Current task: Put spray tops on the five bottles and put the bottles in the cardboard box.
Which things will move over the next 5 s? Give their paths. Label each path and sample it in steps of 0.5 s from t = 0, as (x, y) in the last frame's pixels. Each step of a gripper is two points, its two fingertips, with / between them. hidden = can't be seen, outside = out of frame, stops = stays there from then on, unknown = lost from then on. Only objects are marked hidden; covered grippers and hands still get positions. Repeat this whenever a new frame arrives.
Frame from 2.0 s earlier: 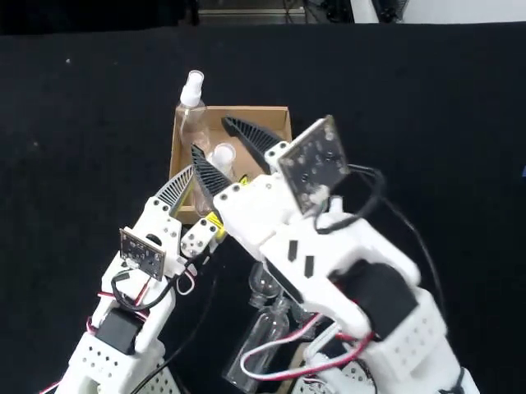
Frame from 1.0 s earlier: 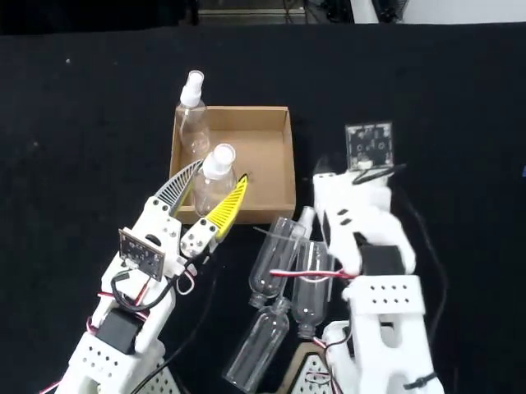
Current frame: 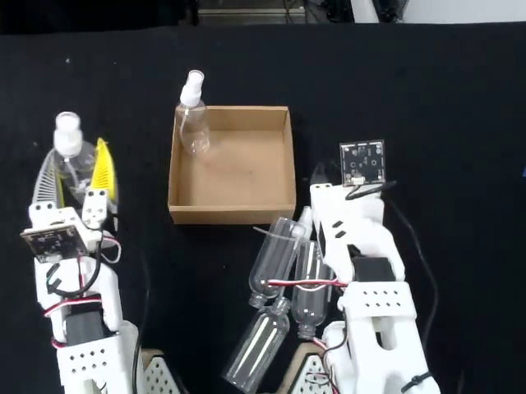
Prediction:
clear bottle with spray top: (76, 163) (34, 158) (14, 180) (13, 195) (12, 201) (9, 207) (9, 207) (13, 206) (32, 204) (89, 171) (125, 148)
left gripper: (54, 149)/(100, 139) (13, 152)/(56, 136) (1, 179)/(28, 160) (0, 195)/(26, 173) (0, 196)/(26, 173) (0, 195)/(25, 170) (0, 195)/(24, 169) (0, 199)/(23, 172) (8, 195)/(42, 175) (65, 150)/(104, 140) (108, 126)/(149, 123)
right gripper: (319, 164)/(328, 163) (319, 166)/(327, 165) (319, 167)/(327, 165) (319, 167)/(327, 165) (319, 167)/(327, 165) (319, 167)/(327, 165) (319, 167)/(327, 165) (319, 167)/(327, 165) (321, 167)/(329, 165) (330, 163)/(339, 163) (333, 161)/(341, 160)

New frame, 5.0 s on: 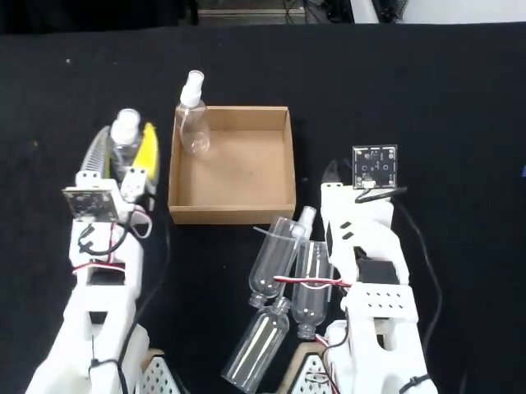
clear bottle with spray top: (125, 148) (170, 133) (216, 118) (252, 109) (248, 127) (221, 141) (195, 141) (180, 136) stops
left gripper: (108, 126)/(149, 123) (157, 110)/(197, 112) (206, 94)/(244, 101) (246, 83)/(283, 93) (244, 100)/(279, 111) (215, 117)/(250, 125) (185, 117)/(221, 122) (165, 111)/(202, 112) (166, 113)/(202, 114) (166, 115)/(202, 116) (167, 117)/(201, 117)

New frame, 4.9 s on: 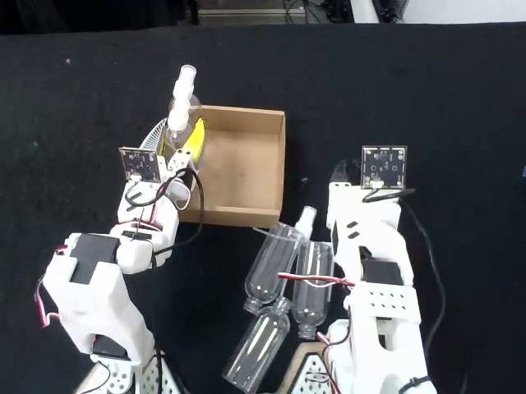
left gripper: (167, 117)/(201, 117) (167, 117)/(201, 117) (167, 117)/(203, 118) (166, 117)/(205, 119) (166, 118)/(209, 120) (164, 121)/(212, 124) (161, 126)/(213, 129) (159, 130)/(215, 135) (157, 151)/(211, 157) (154, 165)/(208, 173) (138, 164)/(191, 169)

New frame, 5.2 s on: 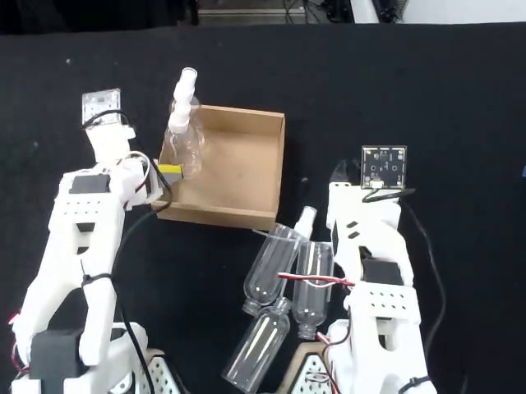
left gripper: (129, 167)/(182, 171) (136, 181)/(174, 185) (145, 186)/(170, 188) (155, 188)/(172, 190) (163, 189)/(179, 193) (166, 189)/(190, 195) (178, 208)/(209, 219) (198, 242)/(230, 259) (219, 276)/(251, 299) (240, 312)/(281, 337) (238, 335)/(279, 363)
right gripper: (342, 160)/(350, 160) (342, 160)/(350, 160) (342, 160)/(350, 160) (342, 160)/(350, 160) (342, 160)/(350, 160) (342, 160)/(350, 160) (353, 162)/(362, 162) (373, 166)/(381, 166) (392, 170)/(401, 170) (436, 218)/(445, 221) (452, 238)/(459, 242)

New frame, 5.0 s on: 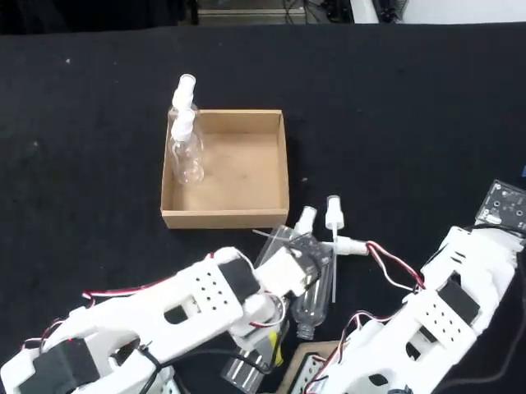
clear open bottle: (257, 347) (251, 341) (217, 309) (176, 283) (102, 265) (17, 257) (1, 273) hidden hidden (17, 242) (78, 225)
clear open bottle: (271, 268) (264, 264) (254, 256) (249, 258) (251, 268) stops
left gripper: (238, 335)/(279, 363) (233, 339)/(263, 371) (199, 305)/(220, 337) (156, 277)/(170, 313) (80, 264)/(104, 299) (2, 263)/(42, 286) (0, 263)/(27, 282) (0, 252)/(20, 265) (0, 256)/(14, 266) (10, 227)/(36, 229) (51, 212)/(94, 198)
right gripper: (452, 238)/(459, 242) (452, 238)/(459, 242) (453, 238)/(460, 242) (444, 237)/(452, 241) (416, 231)/(424, 234) (376, 224)/(385, 225) (352, 230)/(361, 230) (352, 231)/(361, 231) (351, 231)/(360, 231) (352, 227)/(362, 228) (350, 211)/(365, 210)

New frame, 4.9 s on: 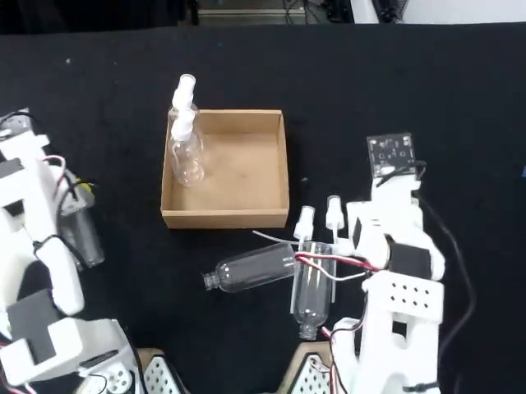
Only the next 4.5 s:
clear open bottle: (75, 223) (91, 234) (91, 233) (91, 233) (91, 233) (89, 232) (84, 220) (95, 206) (90, 198) (82, 185)
white spray top: (334, 231) (334, 231) (334, 231) (334, 231) (338, 230) (360, 172) (338, 94) (308, 56) (303, 56) (303, 56)
left gripper: (48, 210)/(92, 197) (62, 222)/(102, 204) (62, 220)/(101, 202) (62, 220)/(101, 202) (62, 220)/(101, 202) (61, 216)/(100, 197) (55, 201)/(92, 184) (69, 183)/(110, 171) (65, 176)/(108, 164) (57, 162)/(102, 149)
right gripper: (356, 213)/(369, 212) (325, 204)/(349, 202) (321, 209)/(355, 206) (322, 217)/(350, 215) (329, 219)/(349, 218) (353, 155)/(373, 156) (323, 77)/(355, 74) (289, 34)/(327, 31) (284, 34)/(321, 30) (284, 34)/(321, 30)

